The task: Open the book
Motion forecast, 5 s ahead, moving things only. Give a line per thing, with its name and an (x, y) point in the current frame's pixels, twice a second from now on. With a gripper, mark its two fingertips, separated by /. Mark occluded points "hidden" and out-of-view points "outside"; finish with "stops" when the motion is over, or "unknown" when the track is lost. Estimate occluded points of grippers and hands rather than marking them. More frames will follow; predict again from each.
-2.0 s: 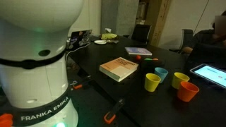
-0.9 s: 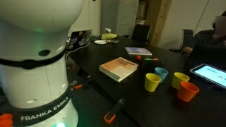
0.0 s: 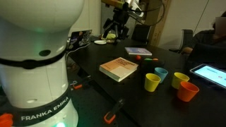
thick book with orange and white cover: (119, 68) (119, 68) (119, 68) (119, 68) (119, 68) (119, 68) (119, 68) (118, 68) (118, 68) (119, 66) (117, 63)
gripper: (115, 45)/(105, 39) (116, 56)/(106, 46) (118, 59)/(107, 50) (123, 62)/(112, 53) (127, 71)/(117, 62) (126, 76)/(116, 68) (127, 74)/(117, 66) (129, 71)/(119, 64) (128, 67)/(119, 59) (122, 59)/(116, 50) (119, 48)/(111, 40)

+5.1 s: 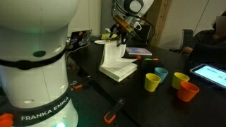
thick book with orange and white cover: (117, 62) (115, 63) (113, 65) stops
gripper: (118, 47)/(110, 39) (111, 41)/(103, 33) (100, 45)/(93, 37) (114, 57)/(106, 49) (125, 66)/(116, 58) (127, 72)/(118, 64) (124, 76)/(116, 67) (124, 75)/(115, 67) (125, 73)/(116, 65) (125, 71)/(117, 63) (126, 67)/(117, 59)

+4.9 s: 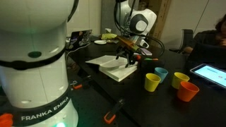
thick book with orange and white cover: (114, 67) (114, 67) (114, 67) (114, 67) (114, 66) (115, 66) (115, 65) (114, 63) (114, 63) stops
gripper: (126, 67)/(117, 60) (125, 67)/(117, 59) (123, 66)/(118, 57) (124, 66)/(118, 56) (123, 64)/(118, 58) (121, 61)/(120, 60) (118, 56)/(117, 55) (113, 52)/(112, 51) (109, 49)/(108, 49) (108, 49)/(106, 49) (107, 50)/(103, 49)

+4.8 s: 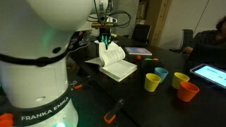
gripper: (107, 49)/(105, 49) (106, 50)/(99, 47) (105, 51)/(96, 46) (101, 53)/(93, 48) (97, 55)/(89, 50) (96, 55)/(88, 49) (99, 46)/(91, 40) (110, 49)/(100, 44) (119, 49)/(108, 46) (123, 47)/(111, 45) (125, 46)/(114, 45)

